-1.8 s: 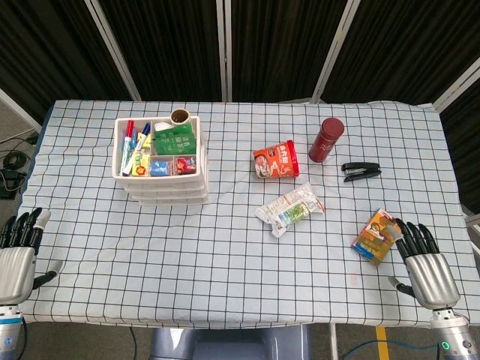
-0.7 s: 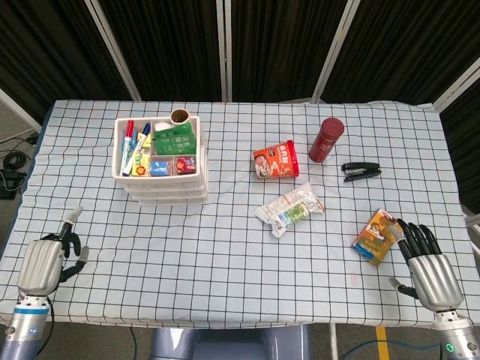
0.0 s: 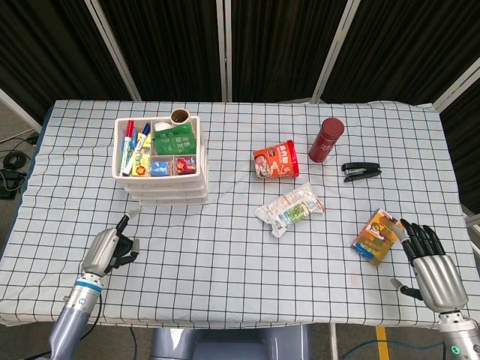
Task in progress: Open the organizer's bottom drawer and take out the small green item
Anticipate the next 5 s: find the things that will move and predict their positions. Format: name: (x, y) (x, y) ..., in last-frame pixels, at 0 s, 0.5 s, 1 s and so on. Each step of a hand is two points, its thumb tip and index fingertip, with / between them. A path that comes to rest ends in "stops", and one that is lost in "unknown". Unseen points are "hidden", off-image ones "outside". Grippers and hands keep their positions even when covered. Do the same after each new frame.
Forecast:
left robot hand: (137, 240)/(139, 210) (157, 239)/(159, 210) (170, 237)/(171, 209) (174, 234)/(174, 208) (177, 230)/(177, 209) (179, 228)/(177, 206) (178, 224)/(176, 204) (179, 221)/(177, 203) (182, 221)/(179, 202) (184, 220)/(181, 202) (186, 221)/(185, 203)

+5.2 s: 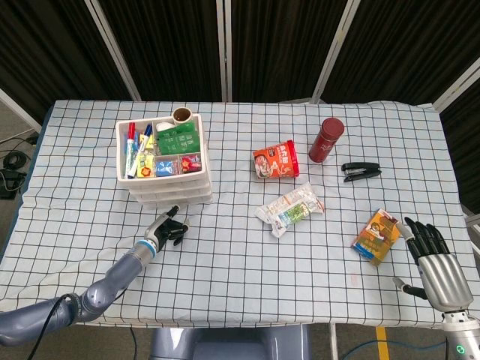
clear plastic drawer: (175, 187) (177, 191) (177, 191) (177, 191) (177, 191) (177, 191) (177, 191) (177, 191) (178, 198) (180, 207) (181, 214)
small green box: hidden hidden hidden hidden hidden hidden hidden hidden (175, 212) (175, 217) (175, 223)
left robot hand: (187, 221)/(186, 203) (191, 229)/(191, 208) (185, 234)/(188, 212) (162, 237)/(167, 211) (143, 236)/(150, 210) (141, 231)/(147, 207) (143, 229)/(148, 205) (148, 229)/(151, 206) (151, 229)/(155, 215) (150, 234)/(156, 225) (150, 241)/(156, 232)

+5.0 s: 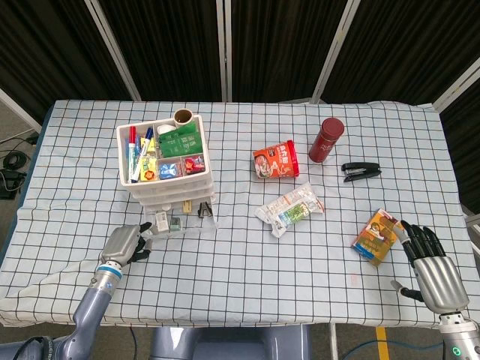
small green box: (175, 223) (177, 228) (179, 233) stops
left robot hand: (150, 241)/(156, 232) (151, 247)/(159, 239) (152, 253)/(161, 245) (148, 247)/(157, 229) (141, 243)/(149, 216) (137, 243)/(155, 214) (159, 235)/(172, 217) (172, 232)/(183, 218) (175, 235)/(187, 223) (177, 237)/(187, 226) (177, 238)/(187, 227)
right robot hand: (392, 282)/(394, 227) (394, 282)/(395, 227) (394, 282)/(395, 227) (393, 282)/(394, 227) (394, 282)/(395, 227) (397, 278)/(398, 223) (403, 271)/(409, 217) (412, 267)/(419, 212) (416, 263)/(427, 209) stops

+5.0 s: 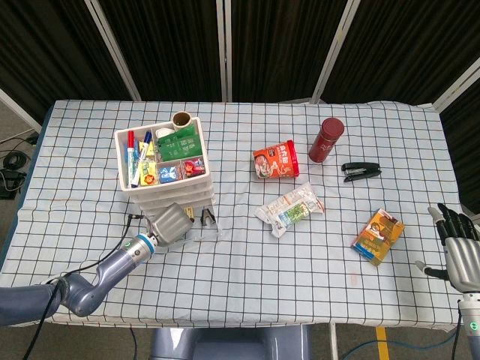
small green box: (179, 233) (179, 233) hidden hidden hidden hidden hidden hidden (108, 236) (108, 232) (109, 226)
left robot hand: (177, 238)/(187, 227) (178, 238)/(186, 228) (179, 238)/(184, 229) (179, 238)/(183, 229) (178, 237)/(182, 228) (177, 235)/(182, 226) (174, 234)/(180, 225) (156, 237)/(164, 227) (120, 239)/(127, 230) (104, 236)/(112, 228) (103, 231)/(111, 221)
right robot hand: (417, 263)/(429, 209) (419, 262)/(431, 208) (419, 261)/(431, 207) (418, 261)/(431, 207) (417, 261)/(430, 208) (416, 262)/(429, 208) (415, 262)/(428, 209) (412, 265)/(423, 211) (406, 268)/(414, 214) (403, 270)/(408, 217) (401, 272)/(405, 218)

